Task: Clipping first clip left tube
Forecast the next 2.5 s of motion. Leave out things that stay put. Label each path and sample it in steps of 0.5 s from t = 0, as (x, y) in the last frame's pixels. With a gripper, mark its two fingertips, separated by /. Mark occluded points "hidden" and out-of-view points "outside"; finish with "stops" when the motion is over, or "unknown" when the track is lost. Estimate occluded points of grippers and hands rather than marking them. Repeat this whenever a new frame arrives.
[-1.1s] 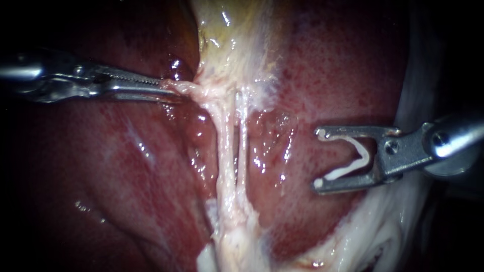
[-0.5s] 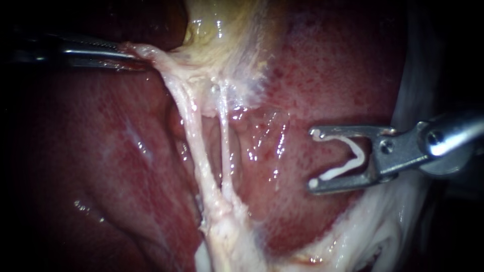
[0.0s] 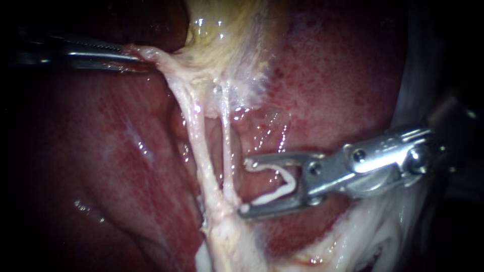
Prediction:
white surgical clip: (273, 184) (243, 182) (232, 192) (216, 205) (209, 210) (207, 211)
right gripper: (246, 162)/(240, 212) (221, 162)/(212, 206) (209, 175)/(204, 217) (191, 187)/(187, 229) (182, 195)/(179, 232) (178, 201)/(176, 229)

